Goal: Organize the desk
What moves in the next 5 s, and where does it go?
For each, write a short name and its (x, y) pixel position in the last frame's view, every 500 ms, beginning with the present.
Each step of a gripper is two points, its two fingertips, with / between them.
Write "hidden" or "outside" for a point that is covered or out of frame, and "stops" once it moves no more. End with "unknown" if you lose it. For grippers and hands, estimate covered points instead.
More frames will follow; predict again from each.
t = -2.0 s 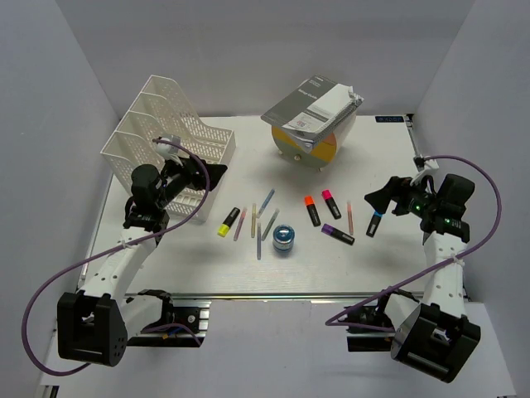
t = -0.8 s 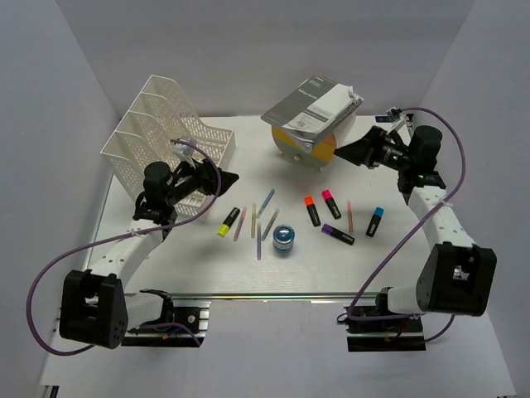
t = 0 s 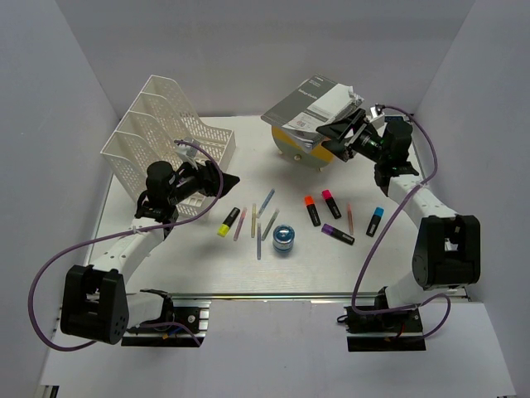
grey setup guide booklet: (312, 109) (312, 109) (312, 108) (312, 109) (314, 111) (316, 112) (319, 113) (322, 118) (317, 137) (305, 148) (294, 157)
robot's left gripper: (223, 172)/(239, 178) (223, 172)/(239, 178) (224, 172)/(240, 178) (224, 171)/(240, 178) (226, 171)/(241, 178) (229, 161)/(243, 168) (241, 142)/(251, 143) (250, 147)/(257, 145) (259, 150)/(262, 151) (276, 154)/(277, 155) (280, 162)/(280, 162)
robot's right gripper: (317, 128)/(322, 142) (314, 121)/(319, 137) (315, 120)/(316, 128) (316, 124)/(316, 125) (320, 120)/(321, 120) (324, 117)/(325, 117) (327, 120)/(327, 120) (335, 136)/(335, 136) (330, 152)/(330, 152) (316, 168)/(316, 167) (311, 178)/(312, 177)

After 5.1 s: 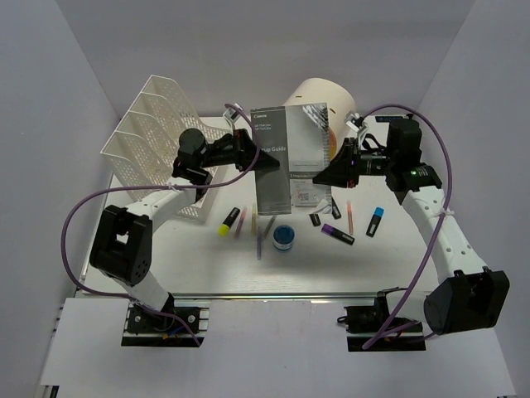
grey setup guide booklet: (291, 159) (289, 176) (288, 178) (287, 170) (287, 145) (266, 137) (227, 136) (191, 134) (181, 136) (177, 147) (180, 152)
robot's left gripper: (280, 164)/(280, 164) (277, 183)/(277, 184) (276, 188)/(276, 188) (275, 173)/(276, 179) (230, 157)/(251, 163) (224, 180)/(226, 181) (189, 167)/(205, 171) (180, 167)/(198, 170) (180, 166)/(198, 169) (180, 166)/(199, 169) (183, 168)/(205, 173)
robot's right gripper: (311, 178)/(312, 178) (307, 173)/(311, 162) (301, 168)/(301, 166) (301, 162)/(302, 159) (301, 134)/(303, 131) (276, 126)/(277, 123) (233, 122)/(234, 118) (203, 128)/(204, 125) (192, 129)/(193, 126) (189, 143)/(191, 139) (196, 138)/(207, 117)

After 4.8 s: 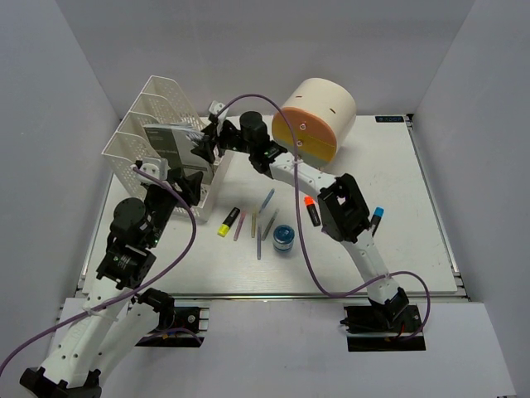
orange organizer drawer: (306, 124) (306, 124) (306, 124) (306, 124) (306, 124) (306, 124) (306, 124) (306, 125) (306, 126) (302, 130) (299, 134)
robot's left gripper: (181, 167)/(201, 171) (200, 169)/(219, 176) (254, 158)/(261, 161) (280, 141)/(294, 141) (289, 141)/(302, 139) (296, 130)/(308, 127) (298, 131)/(307, 128) (300, 128)/(308, 125) (303, 127)/(307, 125) (296, 136)/(300, 134) (288, 146)/(297, 143)
robot's right gripper: (192, 150)/(200, 133) (226, 107)/(240, 87) (309, 136)/(316, 128) (335, 184)/(340, 179) (347, 184)/(350, 180) (353, 181)/(355, 178) (356, 182)/(358, 179) (358, 182)/(360, 179) (359, 181)/(361, 179) (359, 181)/(362, 178) (357, 187)/(361, 180)

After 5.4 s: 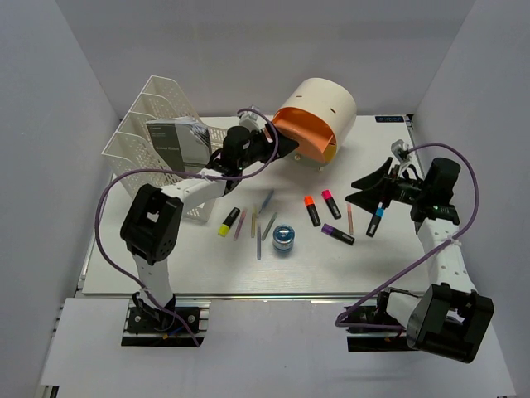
small blue jar: (283, 238) (283, 238) (283, 238) (283, 238) (283, 238) (283, 238) (285, 232) (292, 217) (303, 200) (300, 196) (297, 193)
robot's left gripper: (284, 148)/(297, 144) (272, 149)/(272, 149) (220, 172)/(241, 178) (214, 169)/(236, 175) (212, 168)/(234, 174) (211, 168)/(234, 174) (211, 169)/(234, 175) (234, 177)/(255, 184) (274, 176)/(286, 173) (282, 179)/(292, 171) (281, 183)/(293, 176)
robot's right gripper: (346, 196)/(351, 184) (318, 212)/(322, 191) (293, 246)/(290, 222) (286, 244)/(283, 220) (283, 246)/(281, 222) (282, 245)/(281, 222) (281, 243)/(281, 225) (291, 224)/(293, 204) (300, 209)/(306, 187) (299, 204)/(305, 182) (295, 203)/(301, 182)

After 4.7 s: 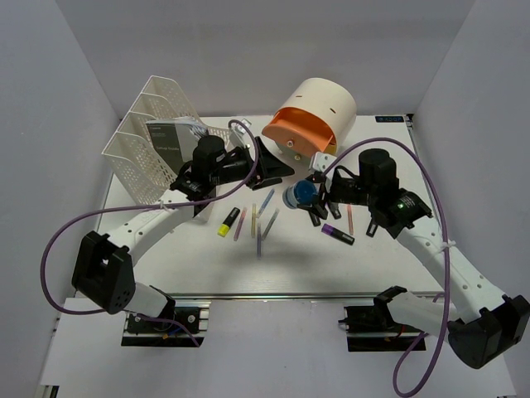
small blue jar: (299, 195) (297, 192) (294, 189) (293, 188) (292, 187) (292, 172) (292, 126) (286, 111) (293, 118) (298, 123) (299, 126)
robot's left gripper: (282, 179)/(293, 171) (281, 186)/(294, 180) (282, 190)/(294, 184) (283, 192)/(296, 186) (287, 192)/(298, 186) (282, 189)/(296, 185) (276, 131)/(296, 132) (278, 114)/(299, 118) (285, 115)/(306, 121) (290, 115)/(311, 122) (289, 118)/(310, 124)
robot's right gripper: (297, 203)/(303, 181) (293, 201)/(300, 179) (291, 198)/(298, 177) (290, 196)/(296, 176) (289, 196)/(296, 175) (289, 195)/(299, 171) (314, 192)/(314, 192) (331, 191)/(331, 191) stops

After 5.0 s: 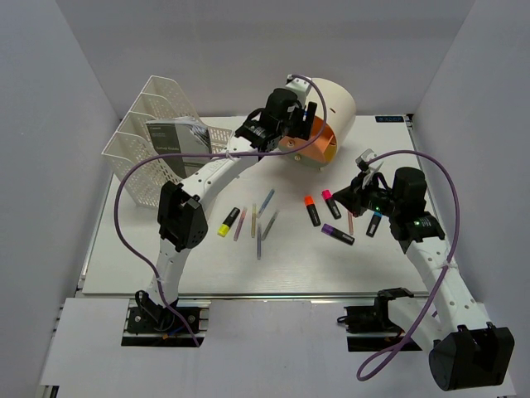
orange organizer drawer: (298, 134) (298, 134) (298, 134) (298, 134) (298, 134) (300, 131) (303, 126) stops
robot's left gripper: (289, 118)/(310, 125) (290, 104)/(315, 111) (286, 109)/(287, 109) (237, 163)/(254, 167) (229, 185)/(250, 193) (226, 182)/(248, 190) (225, 182)/(246, 190) (225, 182)/(247, 190) (231, 184)/(252, 193) (279, 177)/(282, 177) (295, 152)/(305, 150)
robot's right gripper: (333, 194)/(333, 194) (333, 194)/(333, 194) (329, 201)/(329, 201) (309, 176)/(309, 176) (294, 157)/(294, 157) (299, 144)/(299, 144) (302, 134)/(302, 134) (307, 127)/(307, 127) (295, 151)/(300, 144) (329, 172)/(329, 172) (342, 179)/(344, 176)

